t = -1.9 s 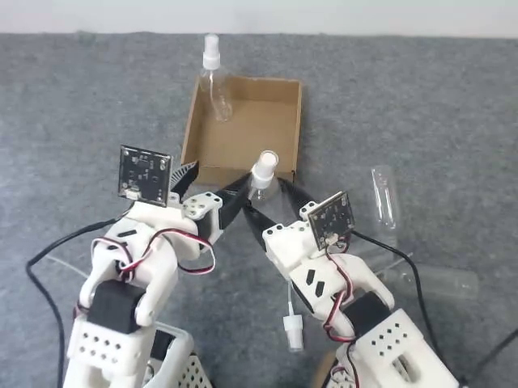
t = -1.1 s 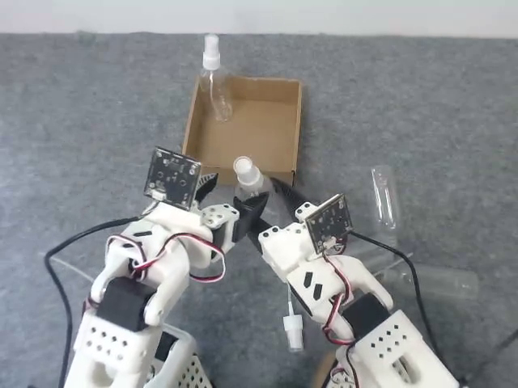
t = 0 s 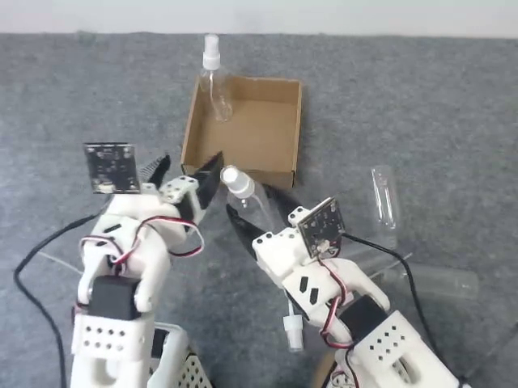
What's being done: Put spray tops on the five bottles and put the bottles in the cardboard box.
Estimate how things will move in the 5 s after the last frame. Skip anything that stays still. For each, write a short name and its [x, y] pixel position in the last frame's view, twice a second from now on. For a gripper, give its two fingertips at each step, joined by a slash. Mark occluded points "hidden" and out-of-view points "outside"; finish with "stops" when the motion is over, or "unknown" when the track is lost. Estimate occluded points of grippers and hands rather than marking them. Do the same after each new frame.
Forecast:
clear bottle with white spray top: [249, 200] [256, 201] [254, 198] [252, 194] [259, 183] [269, 167] [266, 146] [243, 117] [223, 99] [212, 100] [209, 103]
left gripper: [168, 155]/[222, 151] [198, 160]/[248, 172] [157, 169]/[206, 167] [115, 178]/[163, 163] [96, 189]/[142, 168] [93, 199]/[137, 178] [89, 200]/[134, 178] [82, 204]/[126, 181] [75, 207]/[118, 182] stops
right gripper: [227, 204]/[262, 183] [232, 205]/[267, 182] [233, 203]/[268, 181] [233, 201]/[270, 179] [239, 189]/[279, 169] [248, 170]/[290, 152] [244, 151]/[287, 130] [219, 124]/[261, 104] [200, 104]/[239, 88] [192, 105]/[229, 91] [188, 107]/[225, 95]

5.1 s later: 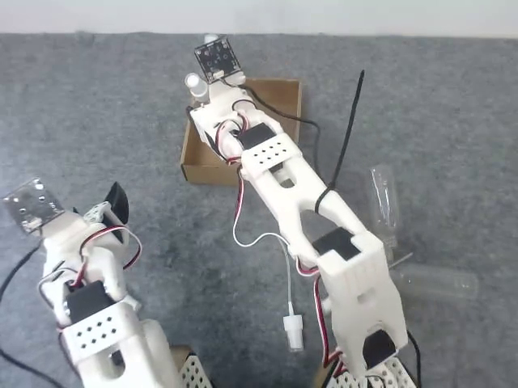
right gripper: [187, 108]/[224, 95] [186, 105]/[224, 95] [197, 115]/[231, 101] [201, 120]/[237, 104] [203, 123]/[242, 106] [225, 127]/[263, 112] [251, 132]/[289, 118] [278, 137]/[315, 124] [306, 187]/[330, 161] [329, 232]/[342, 197] [339, 262]/[345, 225]

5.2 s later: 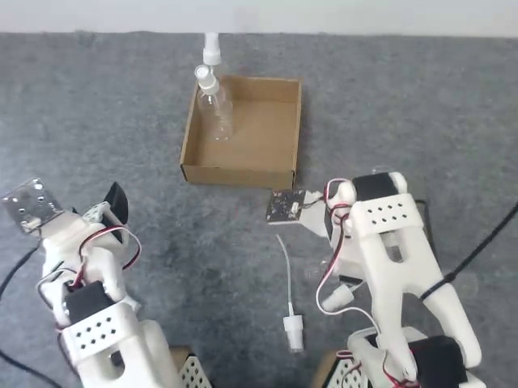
clear plastic bottle: [350, 264] [350, 264] [350, 264] [350, 264] hidden hidden hidden hidden hidden [273, 225] [275, 217]
clear plastic bottle: [386, 205] [386, 205] [386, 205] [385, 205] [378, 205] [354, 208] [349, 208] [354, 208] stops
right gripper: [341, 273]/[344, 236] [341, 280]/[341, 246] [338, 279]/[336, 249] [336, 278]/[335, 249] [325, 262]/[330, 233] [285, 248]/[302, 221] [256, 252]/[280, 226] [248, 252]/[276, 228] [253, 240]/[284, 217] [252, 234]/[284, 211] [251, 222]/[285, 200]

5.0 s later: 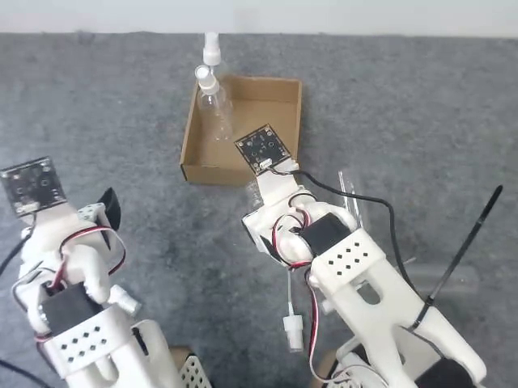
white spray top with tube: [94, 285] [94, 285] [94, 285] [94, 285] [94, 285] [94, 285] [94, 286] [94, 290] [91, 296] [86, 300] [80, 297]
left gripper: [66, 206]/[111, 188] [74, 215]/[121, 212] [78, 220]/[123, 221] [83, 228]/[122, 236] [87, 241]/[116, 261] [91, 255]/[110, 286] [99, 267]/[111, 302] [110, 277]/[122, 307] [116, 280]/[124, 302] [115, 279]/[122, 295] [110, 273]/[118, 289]

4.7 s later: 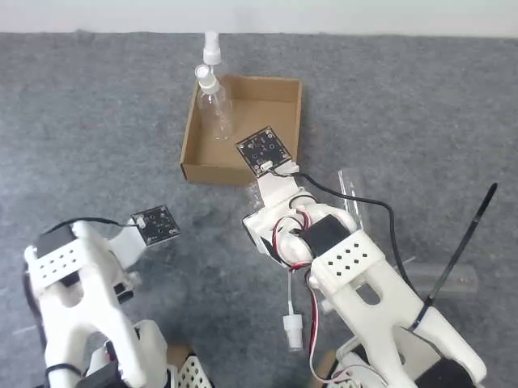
clear plastic bottle: [275, 217] [275, 217] [275, 217] [275, 217] [278, 215] [279, 214] [282, 214] [282, 212] [282, 212] stops
white spray top with tube: [83, 300] [77, 295] hidden hidden hidden [109, 220] [114, 208] [136, 197] [156, 184] [168, 177] [178, 161]
left gripper: [113, 278]/[121, 294] [108, 270]/[116, 285] [116, 240]/[128, 252] [119, 210]/[135, 218] [120, 199]/[137, 205] [117, 188]/[135, 192] [110, 174]/[130, 174] [125, 158]/[148, 155] [141, 140]/[167, 137] [154, 134]/[180, 133] [160, 119]/[188, 116]
right gripper: [251, 222]/[285, 201] [251, 222]/[285, 201] [251, 222]/[285, 201] [251, 222]/[285, 201] [253, 214]/[289, 194] [253, 211]/[290, 192] [256, 211]/[292, 191] [257, 209]/[293, 189] [257, 209]/[293, 188] [261, 209]/[297, 190] [258, 203]/[295, 184]

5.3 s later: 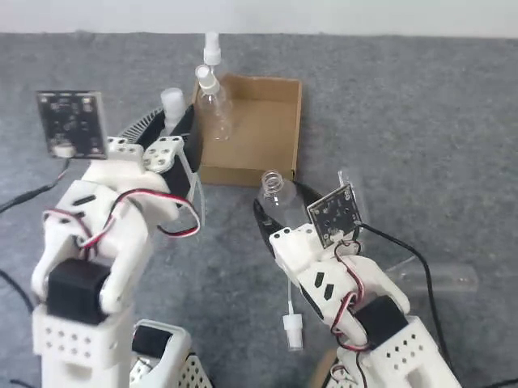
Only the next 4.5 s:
clear plastic bottle: [283, 206] [265, 222] [251, 230] [247, 234] [247, 234] [247, 234] [247, 233] [249, 231] [250, 229] [253, 223]
white spray top with tube: [185, 149] [151, 150] [159, 163] [170, 171] [187, 176] [201, 180] [209, 187] [221, 197] [226, 202] [229, 205]
left gripper: [163, 108]/[193, 104] [108, 124]/[148, 112] [113, 144]/[153, 129] [126, 152]/[165, 140] [151, 152]/[187, 145] [171, 153]/[206, 149] [181, 155]/[214, 153] [198, 162]/[227, 162] [206, 166]/[234, 167] [206, 168]/[238, 169]
right gripper: [255, 199]/[293, 180] [235, 218]/[268, 193] [218, 229]/[249, 201] [213, 234]/[242, 206] [212, 234]/[241, 206] [212, 234]/[241, 206] [214, 233]/[243, 203] [215, 232]/[244, 200] [216, 230]/[246, 199] [221, 224]/[252, 194]

